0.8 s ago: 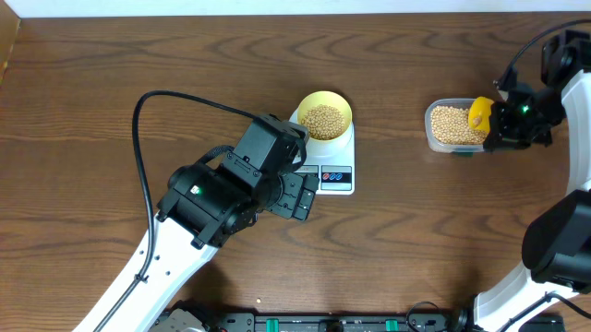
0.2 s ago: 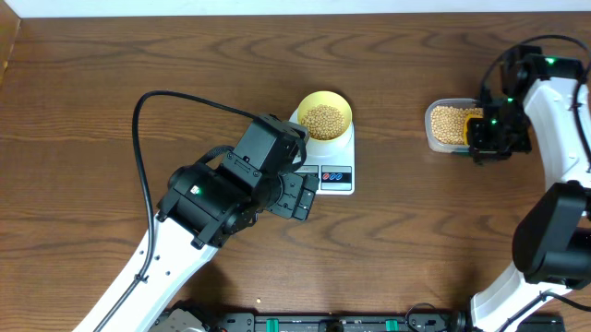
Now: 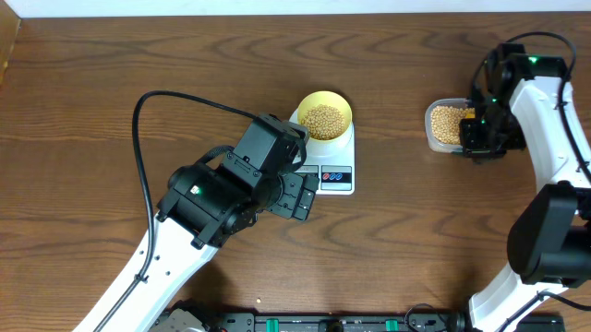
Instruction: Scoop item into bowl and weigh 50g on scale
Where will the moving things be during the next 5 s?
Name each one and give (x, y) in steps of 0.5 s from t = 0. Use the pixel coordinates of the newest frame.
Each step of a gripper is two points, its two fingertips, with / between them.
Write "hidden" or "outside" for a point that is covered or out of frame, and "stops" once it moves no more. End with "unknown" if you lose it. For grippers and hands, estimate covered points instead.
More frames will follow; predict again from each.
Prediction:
yellow measuring scoop: (478, 129) (475, 129) hidden hidden (469, 139) stops
robot's right gripper: (477, 159)/(477, 159) (476, 154)/(476, 154) (467, 156)/(483, 155) (452, 154)/(476, 150) (445, 158)/(477, 153) (439, 145)/(490, 135) (457, 163)/(515, 150) (474, 209)/(541, 203) (463, 199)/(525, 197) (455, 177)/(512, 177) (443, 181)/(495, 181)

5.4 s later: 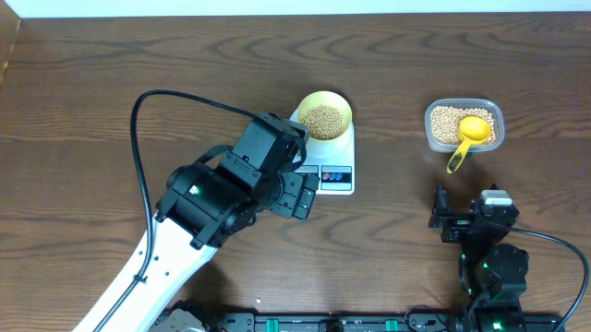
robot's left gripper: (267, 169)/(312, 188) (267, 169)/(312, 188) (267, 169)/(312, 188) (267, 169)/(312, 188) (263, 173)/(308, 192) (172, 153)/(226, 157) (170, 184)/(218, 186) (176, 191)/(221, 192) (181, 195)/(224, 196) stops

